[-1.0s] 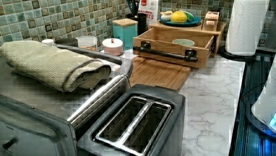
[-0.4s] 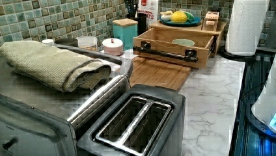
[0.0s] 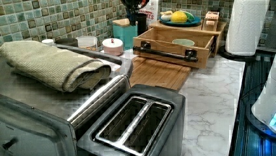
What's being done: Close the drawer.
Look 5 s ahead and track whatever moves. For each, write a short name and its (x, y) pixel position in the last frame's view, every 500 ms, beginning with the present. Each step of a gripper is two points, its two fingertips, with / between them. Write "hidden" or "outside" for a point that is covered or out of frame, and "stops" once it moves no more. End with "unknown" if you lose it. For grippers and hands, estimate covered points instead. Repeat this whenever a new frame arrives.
wooden drawer with black handle: (174, 47) (174, 47) (174, 47) (174, 47) (174, 47) (175, 46) (179, 43) (183, 40) (185, 38) stops
black robot gripper: (131, 25)/(134, 25) (133, 37)/(136, 37) (137, 52)/(140, 52) (146, 67)/(149, 67) (153, 66)/(157, 66) (161, 61)/(164, 61) (166, 55)/(169, 55) (170, 50)/(173, 50) (172, 47)/(176, 47) stops

